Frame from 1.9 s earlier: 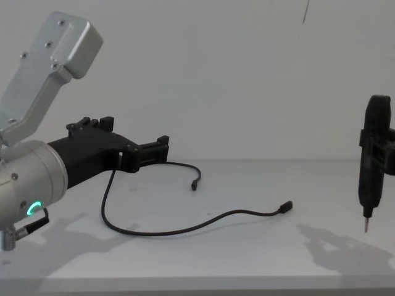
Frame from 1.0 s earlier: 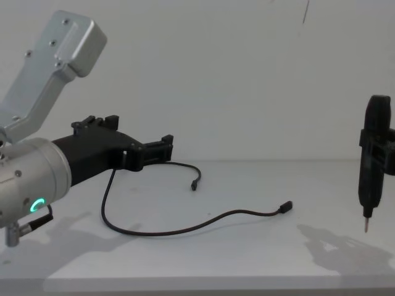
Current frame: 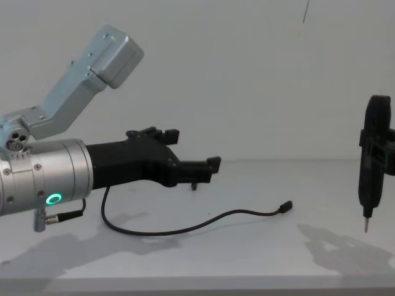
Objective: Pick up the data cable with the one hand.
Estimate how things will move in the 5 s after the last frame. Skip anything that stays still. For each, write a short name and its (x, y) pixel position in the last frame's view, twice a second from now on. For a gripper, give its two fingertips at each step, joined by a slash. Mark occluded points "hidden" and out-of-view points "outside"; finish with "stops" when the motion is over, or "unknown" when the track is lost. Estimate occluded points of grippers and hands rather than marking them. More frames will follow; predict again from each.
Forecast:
left gripper: (174, 136)/(216, 165) (186, 157)/(221, 186) (194, 172)/(226, 199) (199, 182)/(231, 207) (206, 192)/(237, 215) (218, 202)/(251, 225) (226, 205)/(261, 229) (234, 209)/(259, 226) (242, 214)/(251, 221) (243, 213)/(248, 217) (240, 203)/(244, 207)

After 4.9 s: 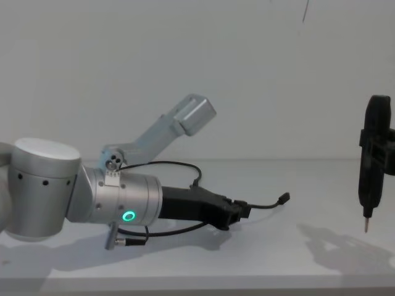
black data cable: (179, 202) (172, 191) (152, 189) (148, 193) (149, 194) stops
black voltage tester pen: (373, 157) (373, 157) (373, 157) (373, 157) (358, 137) (338, 113) (318, 89) (317, 90) (314, 98) (311, 106) (310, 107)
left gripper: (244, 207)/(248, 211) (224, 187)/(227, 190) (191, 184)/(193, 187) (184, 190)/(186, 193) (185, 192)/(187, 196) (186, 193)/(188, 197) stops
right gripper: (365, 140)/(384, 137) (365, 140)/(384, 137) (365, 140)/(384, 137) (365, 140)/(384, 137) (350, 120)/(368, 118) (332, 94)/(348, 95) (313, 69)/(327, 71) (312, 71)/(326, 73) (309, 79)/(323, 81) (306, 86)/(320, 88) (305, 87)/(319, 90)

